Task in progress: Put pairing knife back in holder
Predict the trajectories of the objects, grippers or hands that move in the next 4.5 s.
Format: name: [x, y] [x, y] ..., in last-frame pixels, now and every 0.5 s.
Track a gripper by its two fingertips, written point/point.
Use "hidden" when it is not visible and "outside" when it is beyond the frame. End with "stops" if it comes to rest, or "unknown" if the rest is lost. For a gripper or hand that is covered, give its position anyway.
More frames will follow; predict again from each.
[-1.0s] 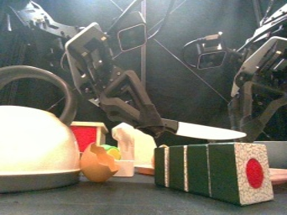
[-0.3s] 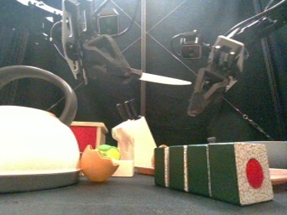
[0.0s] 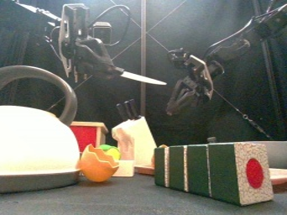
paring knife with black handle: [134, 76] [107, 89] [106, 95] [113, 100] [112, 108] [113, 109] [117, 111] [125, 114] [131, 117] [134, 122]
left gripper: [112, 77]/[117, 72] [89, 83]/[95, 81] [91, 89]/[97, 87] [99, 95]/[105, 92] [98, 102]/[105, 99] [99, 103]/[105, 101] [103, 105]/[110, 102] [113, 108]/[120, 105] [122, 112]/[129, 109] [127, 118]/[134, 115]
right gripper: [170, 115]/[167, 112] [155, 123]/[152, 120] [155, 129]/[152, 126] [154, 134]/[151, 131] [153, 134]/[151, 131] [153, 134]/[151, 131] [152, 133]/[149, 129] stops

